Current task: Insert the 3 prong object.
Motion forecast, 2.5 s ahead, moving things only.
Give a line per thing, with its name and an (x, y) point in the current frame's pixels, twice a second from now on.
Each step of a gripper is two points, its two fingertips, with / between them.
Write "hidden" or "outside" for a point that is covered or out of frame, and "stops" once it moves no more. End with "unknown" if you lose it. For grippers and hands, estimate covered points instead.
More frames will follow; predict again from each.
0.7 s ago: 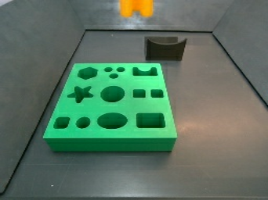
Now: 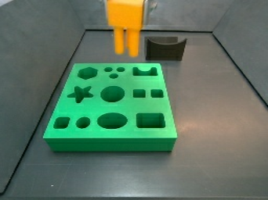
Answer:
orange three-prong peg: (126, 23) (120, 32) (114, 41) (109, 51) (113, 57) (115, 61)
robot gripper: (108, 19)/(145, 24) (105, 29)/(136, 35) (103, 38)/(127, 46) (100, 48)/(118, 56) (107, 54)/(119, 65) (111, 58)/(119, 70)

